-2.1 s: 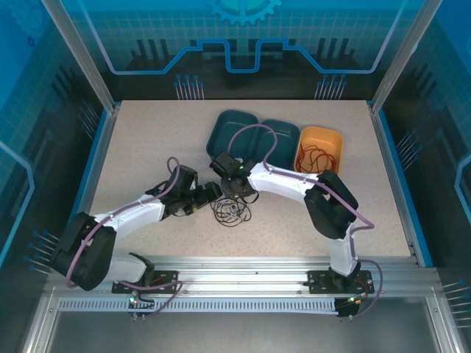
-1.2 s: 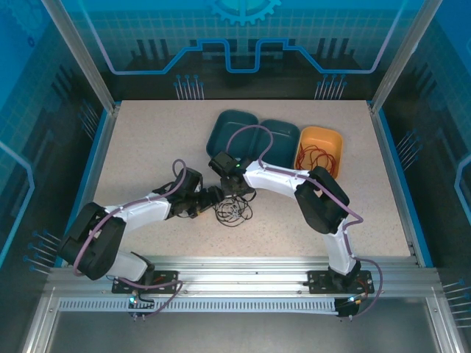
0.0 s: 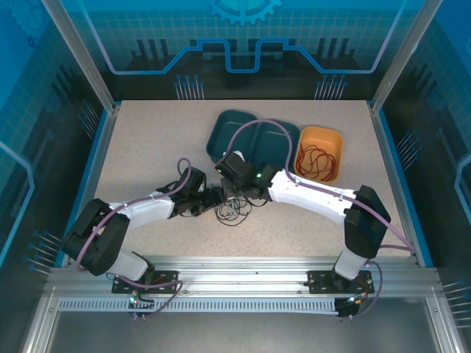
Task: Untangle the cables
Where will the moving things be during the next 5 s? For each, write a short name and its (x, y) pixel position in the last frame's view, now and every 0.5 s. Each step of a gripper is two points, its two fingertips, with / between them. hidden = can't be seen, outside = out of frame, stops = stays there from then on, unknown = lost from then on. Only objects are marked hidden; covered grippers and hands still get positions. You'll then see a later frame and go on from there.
black cable: (233, 208) (240, 203) (245, 200) (246, 201) (250, 201) (254, 201) (262, 204) (277, 192) (287, 163) (280, 149) (275, 150)
black cable: (232, 210) (238, 204) (243, 201) (244, 201) (244, 200) (242, 197) (240, 195) (238, 193) (236, 190) (233, 189) (232, 189)
black cable: (233, 211) (238, 206) (243, 202) (244, 203) (244, 203) (241, 202) (240, 201) (239, 200) (238, 195) (236, 193) (235, 193)
thin white cable: (233, 207) (238, 204) (241, 202) (242, 203) (242, 203) (240, 201) (239, 201) (240, 200) (239, 196) (236, 192) (234, 190)
thin white cable: (232, 209) (236, 205) (240, 203) (241, 204) (241, 204) (239, 203) (238, 202) (238, 201) (237, 197) (234, 193) (233, 192)
robot's left gripper: (209, 207)/(224, 199) (210, 206)/(225, 199) (212, 198)/(227, 192) (218, 196)/(235, 190) (224, 205)/(236, 201) (223, 205)/(229, 202) (221, 206)/(228, 204) (215, 202)/(225, 198) (208, 198)/(225, 193) (200, 194)/(222, 187) (196, 192)/(218, 184)
robot's right gripper: (232, 185)/(233, 185) (239, 179)/(239, 179) (242, 181)/(242, 181) (243, 180)/(244, 179) (240, 178)/(241, 177) (254, 173)/(255, 173) (270, 167)/(271, 167) (287, 154)/(287, 154) (287, 130)/(288, 130) (279, 115)/(279, 115) (271, 128)/(271, 128)

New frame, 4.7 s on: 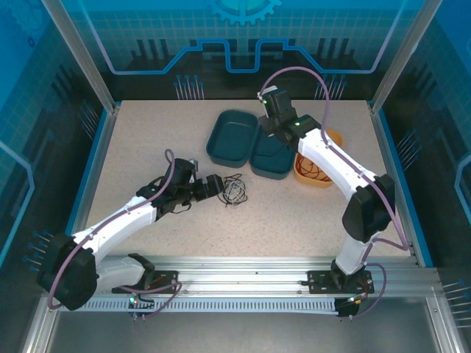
black cable: (232, 189) (232, 189) (232, 189) (232, 189) (232, 189) (232, 189) (234, 191) (240, 200) (238, 204) stops
black cable: (235, 193) (235, 193) (235, 193) (235, 193) (235, 193) (235, 193) (237, 195) (243, 203) (241, 207) stops
thin white cable: (234, 190) (234, 190) (234, 190) (234, 190) (234, 190) (234, 191) (236, 193) (242, 200) (240, 205) stops
thin white cable: (233, 192) (233, 192) (233, 192) (233, 192) (233, 192) (233, 192) (235, 194) (241, 201) (240, 206) stops
robot's left gripper: (198, 193)/(220, 185) (196, 192)/(218, 184) (197, 193)/(219, 185) (198, 189)/(220, 181) (198, 188)/(220, 180) (210, 191)/(228, 184) (227, 187)/(239, 185) (236, 208)/(244, 208) (227, 195)/(238, 193) (220, 200)/(227, 198) (220, 206)/(225, 204)
robot's right gripper: (274, 116)/(275, 116) (268, 134)/(269, 134) (270, 143)/(270, 143) (269, 146)/(278, 145) (269, 140)/(281, 139) (249, 178)/(260, 175) (262, 184)/(276, 183) (267, 191)/(279, 190) (260, 207)/(269, 207) (253, 202)/(261, 202) (247, 198)/(256, 198)

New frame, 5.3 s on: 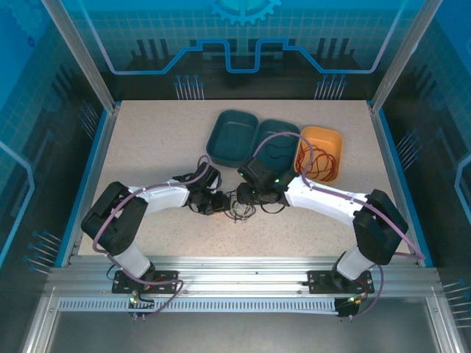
black cable: (238, 204) (238, 204) (233, 201) (221, 187) (220, 175) (228, 169) (233, 155) (256, 124) (276, 123) (276, 147) (274, 155)
black cable: (241, 207) (241, 207) (246, 208) (239, 204) (230, 201) (226, 201) stops
thin white cable: (241, 207) (241, 207) (244, 206) (239, 199) (234, 194) (233, 194) (236, 196) stops
thin white cable: (240, 208) (240, 208) (243, 208) (238, 201) (233, 196) (232, 196) (235, 198) stops
robot's left gripper: (221, 210)/(228, 209) (224, 210)/(224, 210) (217, 202)/(217, 202) (203, 184)/(203, 184) (198, 170)/(198, 170) (217, 167)/(217, 167) (222, 144)/(222, 144) (243, 121)/(244, 121) (267, 117)/(268, 117) (269, 138)/(269, 138) (267, 141)/(267, 141)
robot's right gripper: (242, 196)/(252, 196) (235, 196)/(248, 195) (250, 208)/(255, 208) (258, 209)/(262, 209) (256, 203)/(263, 203) (243, 194)/(257, 192) (235, 192)/(255, 188) (274, 192)/(300, 191) (301, 185)/(331, 187) (319, 177)/(351, 184) (311, 181)/(342, 185)

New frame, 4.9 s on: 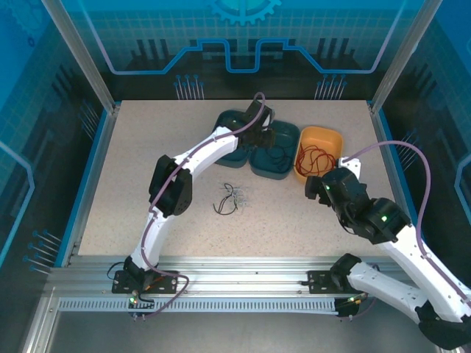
black cable: (225, 200) (225, 200) (225, 200) (225, 200) (225, 200) (226, 200) (227, 201) (229, 200) (236, 202) (238, 205) (238, 207)
thin white cable: (237, 197) (237, 197) (237, 197) (237, 197) hidden hidden hidden hidden (238, 204) stops
robot's left gripper: (267, 141)/(270, 142) (259, 139)/(264, 140) (232, 141)/(257, 143) (186, 184)/(210, 177) (168, 195)/(191, 183) (168, 196)/(190, 183) (169, 195)/(191, 183) (175, 195)/(197, 183) (186, 187)/(208, 178) (202, 193)/(220, 188) (216, 206)/(234, 203)
robot's right gripper: (314, 180)/(346, 185) (306, 182)/(338, 185) (294, 179)/(320, 180) (250, 188)/(269, 185) (220, 200)/(230, 197) (221, 203)/(231, 201) (227, 201)/(228, 201) (230, 193)/(230, 193) (242, 194)/(242, 194) (245, 199)/(245, 198) (246, 201)/(246, 201)

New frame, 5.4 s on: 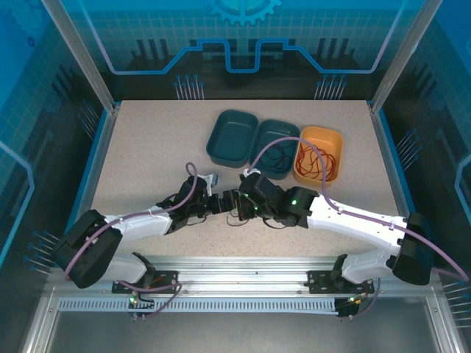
black cable: (238, 210) (244, 203) (253, 195) (264, 192) (305, 159) (296, 153) (284, 148) (274, 146) (272, 150) (271, 154) (271, 156)
thin white cable: (235, 210) (233, 210) (231, 208) (229, 207) (225, 211) stops
robot's left gripper: (222, 203)/(239, 199) (212, 207)/(228, 202) (209, 210)/(223, 205) (210, 210)/(220, 206) (211, 209)/(219, 206) (216, 203)/(234, 199) (204, 192)/(227, 189) (197, 192)/(220, 188) stops
robot's right gripper: (241, 203)/(241, 203) (249, 199)/(250, 199) (271, 192)/(271, 192) (289, 178)/(290, 178) (316, 164)/(317, 164) (290, 143)/(291, 143) (277, 130)/(278, 130) (279, 119)/(279, 119) (275, 130)/(275, 130) (270, 148)/(270, 148) (270, 161)/(271, 161)

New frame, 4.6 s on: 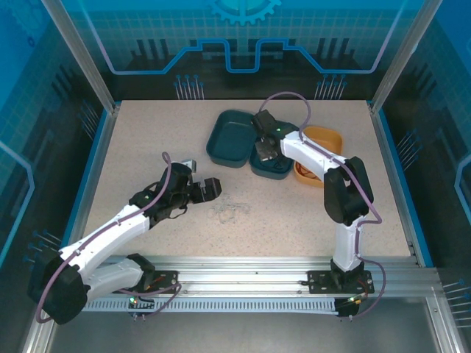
thin white cable: (235, 210) (235, 210) (235, 210) (235, 210) (235, 210) (235, 210) (235, 211) (244, 203) (274, 200) (278, 198) (269, 195)
thin white cable: (223, 213) (223, 213) (223, 213) (223, 213) (223, 213) (223, 212) (222, 212) (220, 203) (217, 203) (216, 206) (216, 207)
robot's left gripper: (194, 190)/(217, 186) (196, 193)/(219, 189) (197, 194)/(220, 190) (200, 192)/(223, 188) (208, 198)/(224, 194) (211, 199)/(224, 196) (214, 202)/(219, 201) (211, 197)/(211, 197) (204, 189)/(204, 189) (214, 188)/(226, 187) (245, 194)/(257, 201)
robot's right gripper: (270, 151)/(271, 151) (271, 163)/(272, 163) (272, 163)/(280, 162) (269, 163)/(281, 161) (256, 200)/(268, 199) (241, 211)/(252, 208) (246, 207)/(246, 207) (266, 199)/(266, 199) (299, 197)/(299, 197) (291, 197)/(291, 197) (279, 193)/(280, 193)

